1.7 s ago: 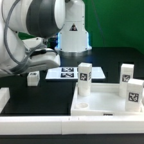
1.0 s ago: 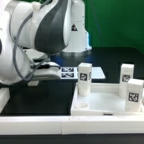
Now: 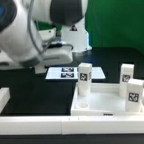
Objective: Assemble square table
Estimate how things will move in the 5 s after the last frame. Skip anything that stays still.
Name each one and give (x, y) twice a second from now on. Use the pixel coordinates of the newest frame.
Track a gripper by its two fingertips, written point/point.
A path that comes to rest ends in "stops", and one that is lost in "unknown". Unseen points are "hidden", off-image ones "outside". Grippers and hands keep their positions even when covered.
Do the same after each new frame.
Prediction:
white table leg: (41, 66) (44, 62) (48, 62) (55, 66) (60, 68) (61, 68) (78, 66) (84, 75) (82, 81) (80, 86) (83, 88)
gripper: (34, 70)/(43, 69) (34, 63)/(44, 62) (41, 53)/(52, 52) (38, 58)/(50, 57) (56, 55)/(68, 55) (54, 57)/(67, 57) (70, 55)/(84, 54) (78, 63)/(92, 62) (72, 70)/(85, 70) (73, 75)/(86, 75) (76, 78)/(89, 79)

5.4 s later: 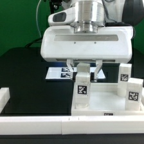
white table leg: (83, 90) (83, 90) (83, 90) (85, 91) (85, 92) (85, 92) (86, 92) (86, 92) (86, 92) (83, 92) (84, 93)
gripper: (77, 80)/(90, 81) (74, 81)/(93, 82) (74, 82)/(103, 81) (70, 82)/(98, 79) (75, 80)/(90, 79) (82, 80)/(82, 80) (86, 70)/(88, 70) (75, 70)/(99, 68) (68, 81)/(97, 80) (69, 82)/(94, 82) (76, 81)/(87, 83)

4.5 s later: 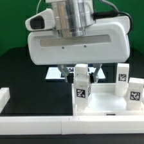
white table leg: (83, 92) (84, 93) (88, 94) (90, 94) (91, 94) (91, 94) (91, 94) (91, 94) (90, 95) (89, 95) (88, 95)
white square tabletop: (107, 101) (108, 101) (113, 103) stops
gripper: (69, 82)/(94, 82) (76, 81)/(87, 83) (85, 82)/(90, 86) (94, 82)/(95, 86) (88, 80)/(106, 87) (81, 84)/(109, 87) (78, 89)/(106, 89) (85, 89)/(98, 90) (85, 89)/(92, 92) (86, 88)/(91, 92) (81, 85)/(107, 89)

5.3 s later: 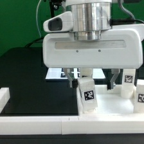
white table leg: (88, 95) (88, 95) (89, 95) (90, 95) (90, 95) (90, 95) (90, 95) (91, 96) stops
gripper: (79, 87)/(107, 89) (76, 89)/(105, 88) (84, 88)/(97, 89) (85, 88)/(95, 90) (90, 87)/(92, 90) (82, 84)/(100, 90) (79, 83)/(106, 86) (79, 88)/(107, 89) (85, 88)/(98, 90) (89, 87)/(96, 91) (93, 87)/(97, 92)

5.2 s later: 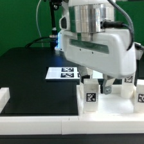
gripper: (87, 84)/(103, 92) (81, 86)/(108, 91) (76, 88)/(106, 89) (85, 88)/(97, 90) (89, 87)/(93, 90) (91, 86)/(92, 90) (79, 85)/(101, 91) (75, 89)/(106, 91) (81, 90)/(100, 91) (83, 89)/(94, 92) (89, 88)/(91, 92)

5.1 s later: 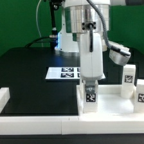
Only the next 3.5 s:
gripper: (89, 88)/(90, 92) (84, 87)/(96, 94) (78, 88)/(102, 93) (76, 88)/(103, 90) (83, 89)/(95, 90) (86, 88)/(93, 92) (92, 88)/(91, 93) (92, 88)/(89, 93)

